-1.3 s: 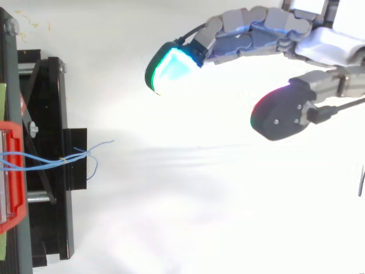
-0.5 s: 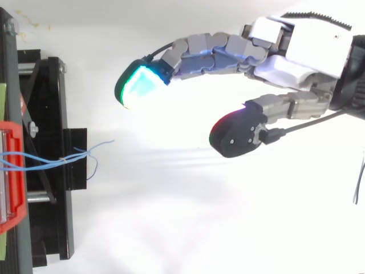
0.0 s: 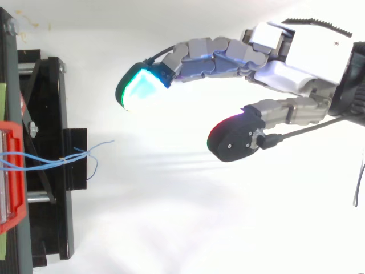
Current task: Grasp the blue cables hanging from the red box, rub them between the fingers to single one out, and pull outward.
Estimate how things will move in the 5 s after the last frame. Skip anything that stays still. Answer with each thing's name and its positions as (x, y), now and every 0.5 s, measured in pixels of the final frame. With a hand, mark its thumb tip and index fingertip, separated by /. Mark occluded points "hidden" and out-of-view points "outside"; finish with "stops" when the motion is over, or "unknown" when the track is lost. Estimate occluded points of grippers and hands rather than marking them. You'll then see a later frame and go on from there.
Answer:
blue cable: (56, 160) (56, 160) (56, 160) (56, 160) (59, 165) (66, 171) (70, 176) (73, 182) (78, 184) (87, 183) (85, 179)
blue cable: (48, 166) (48, 166) (48, 166) (48, 166) (50, 168) (55, 173) (60, 178) (64, 183) (68, 184) (76, 185) (77, 183)
blue cable: (56, 164) (56, 164) (56, 164) (56, 164) (57, 169) (59, 176) (62, 182) (65, 189) (69, 193) (78, 193) (79, 190)
robot hand with glowing fingertips: (206, 139)/(130, 108) (174, 145)/(113, 118) (142, 151)/(95, 127) (109, 157)/(78, 137) (101, 188)/(69, 162) (99, 200)/(78, 177) (100, 211)/(86, 189) (100, 223)/(93, 202) (92, 223)/(88, 207) (99, 223)/(96, 209) (111, 225)/(104, 206)

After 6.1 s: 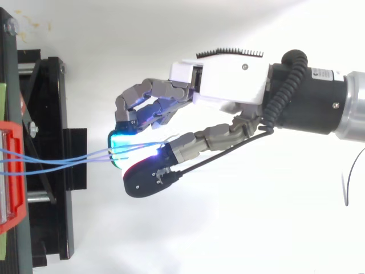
blue cable: (74, 162) (68, 166) (64, 163) (65, 165) (64, 167) stops
blue cable: (75, 164) (71, 168) (66, 165) (67, 166) (66, 168) (65, 170) (65, 171) (64, 171) stops
robot hand with glowing fingertips: (123, 174)/(124, 168) (115, 171)/(115, 166) (103, 176)/(106, 172) (113, 188)/(107, 173) (111, 185)/(107, 172) (102, 175)/(107, 171) (109, 185)/(107, 172) (102, 176)/(107, 171) (100, 169)/(108, 170) (102, 175)/(109, 170) (108, 183)/(109, 170)

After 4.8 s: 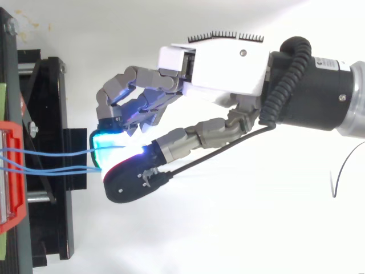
blue cable: (80, 152) (81, 152) (80, 153) (83, 149) (88, 142) (83, 142) (81, 142) (84, 142) (96, 144) (103, 146) (100, 149)
blue cable: (63, 168) (64, 170) (58, 165) (54, 163) (50, 163) (49, 163) (49, 163) (49, 163) (50, 164) (50, 164) (49, 170)
blue cable: (64, 173) (66, 176) (60, 172) (55, 171) (50, 174) (49, 174) (49, 174) (49, 174) (50, 174) (52, 173) (54, 177)
robot hand with glowing fingertips: (103, 178)/(109, 170) (116, 191)/(110, 171) (106, 181)/(110, 169) (97, 167)/(107, 163) (88, 151)/(102, 153) (83, 139)/(102, 153) (81, 135)/(102, 153) (84, 141)/(102, 153) (87, 147)/(102, 152) (89, 151)/(102, 152) (104, 154)/(116, 155)

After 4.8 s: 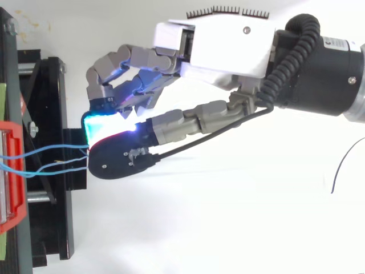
blue cable: (100, 147) (102, 152) (103, 159) (106, 170) (108, 181) (108, 182) (111, 181) stops
blue cable: (50, 164) (48, 178) (48, 178) (61, 175) (58, 151) stops
blue cable: (52, 173) (57, 182) (55, 184) (63, 192) (65, 187) (66, 179) stops
robot hand with glowing fingertips: (90, 152)/(102, 152) (125, 156)/(138, 159) (150, 162)/(159, 165) (174, 162)/(175, 166) (174, 164)/(172, 168) (174, 163)/(171, 168) (174, 163)/(172, 168) stops

